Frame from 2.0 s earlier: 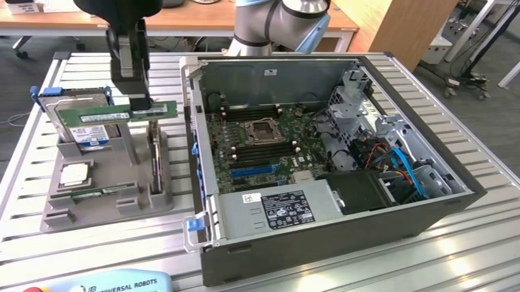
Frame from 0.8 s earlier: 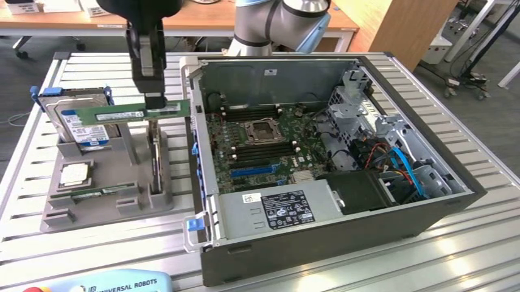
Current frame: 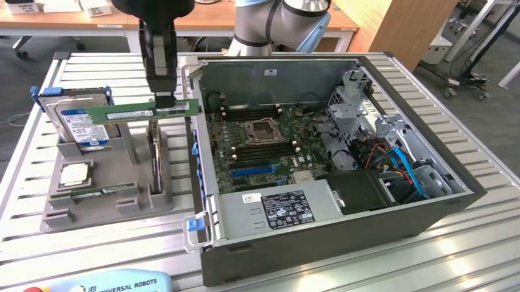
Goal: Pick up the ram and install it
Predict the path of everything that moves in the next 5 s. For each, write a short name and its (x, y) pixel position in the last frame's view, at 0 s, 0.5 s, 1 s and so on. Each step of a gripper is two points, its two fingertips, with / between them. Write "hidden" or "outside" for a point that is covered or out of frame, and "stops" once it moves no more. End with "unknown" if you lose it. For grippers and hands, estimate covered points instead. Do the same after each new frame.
green RAM stick: (144, 112) (149, 111) (155, 111) (162, 109) (171, 109) (179, 108) (187, 107) (195, 106) (203, 106) (212, 105) (221, 104)
gripper: (165, 103)/(165, 104) (171, 103)/(171, 104) (177, 102)/(177, 103) (183, 102)/(183, 102) (190, 101)/(190, 102) (199, 100)/(199, 101) (208, 100)/(208, 100) (215, 99)/(215, 100) (223, 98)/(223, 99) (231, 98)/(231, 98) (240, 97)/(240, 98)

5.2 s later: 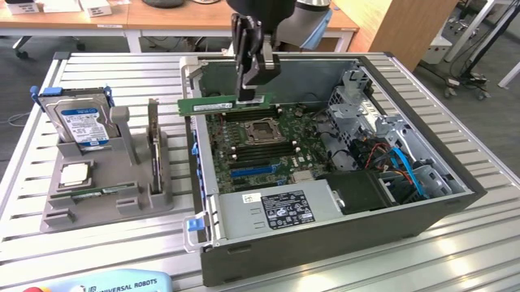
green RAM stick: (225, 104) (234, 103) (243, 103) (250, 103) (257, 102) (263, 101) (269, 100) (275, 100) (280, 99) (285, 99) (288, 98)
gripper: (244, 97)/(244, 97) (254, 96)/(254, 97) (262, 95)/(262, 96) (268, 95)/(268, 95) (275, 94)/(275, 95) (282, 93)/(282, 94) (288, 93)/(288, 93) (294, 92)/(294, 93) (300, 92)/(300, 92) (305, 91)/(305, 92) (307, 91)/(307, 92)

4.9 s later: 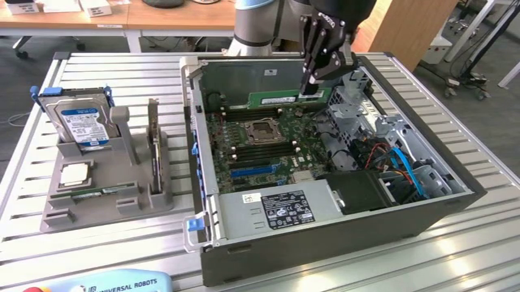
green RAM stick: (288, 99) (287, 96) (286, 94) (285, 91) (283, 87) (281, 83) (278, 79) (277, 79) (276, 81) (275, 84) (275, 86)
gripper: (307, 91)/(307, 92) (306, 91)/(307, 91) (306, 90)/(306, 90) (303, 85)/(303, 86) (300, 81)/(300, 81) (297, 77)/(297, 77) (294, 72)/(294, 73) (293, 71)/(293, 72) (293, 74)/(293, 74) (292, 78)/(292, 78) (291, 82)/(291, 82)

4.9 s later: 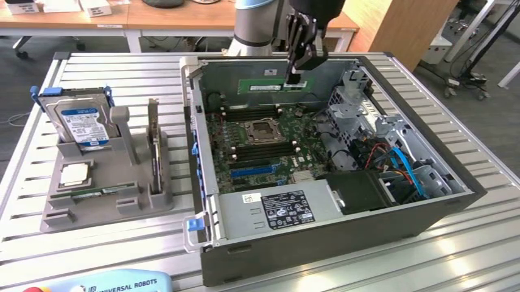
green RAM stick: (275, 86) (275, 88) (275, 90) (275, 92) (276, 93) (277, 94) (277, 95) (278, 96) (278, 97) stops
gripper: (291, 81)/(291, 81) (290, 84)/(290, 85) (289, 86)/(290, 87) (289, 87)/(290, 87) (294, 87)/(294, 87) (294, 88)/(294, 88) (293, 90)/(293, 91) (293, 90)/(293, 91) (293, 90)/(293, 91) (293, 92)/(293, 92) (292, 95)/(293, 95)

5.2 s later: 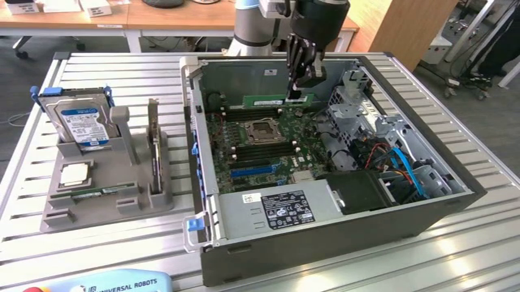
green RAM stick: (278, 101) (277, 104) (277, 106) (277, 107) (276, 107) (276, 109) (276, 112) (276, 115) (275, 118) (275, 122) (275, 124)
gripper: (292, 96)/(292, 96) (292, 99)/(292, 99) (291, 101)/(291, 101) (291, 103)/(291, 103) (291, 103)/(291, 104) (291, 103)/(291, 104) (290, 106)/(290, 107) (289, 110)/(289, 110) (288, 113)/(288, 114) (288, 117)/(288, 117) (287, 120)/(287, 120)

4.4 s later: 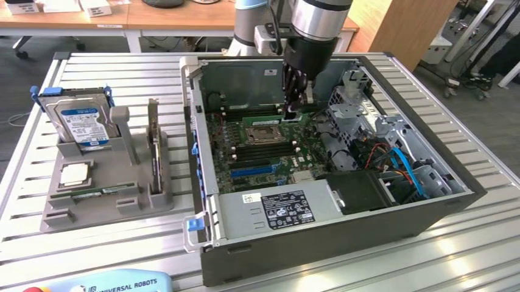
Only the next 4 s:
green RAM stick: (275, 122) (275, 124) (275, 126) (275, 127) (275, 128) (274, 129) stops
gripper: (288, 116)/(288, 117) (287, 119)/(287, 120) (287, 121)/(287, 122) (286, 123)/(286, 124) (286, 124)/(286, 124) (286, 125)/(286, 125) stops

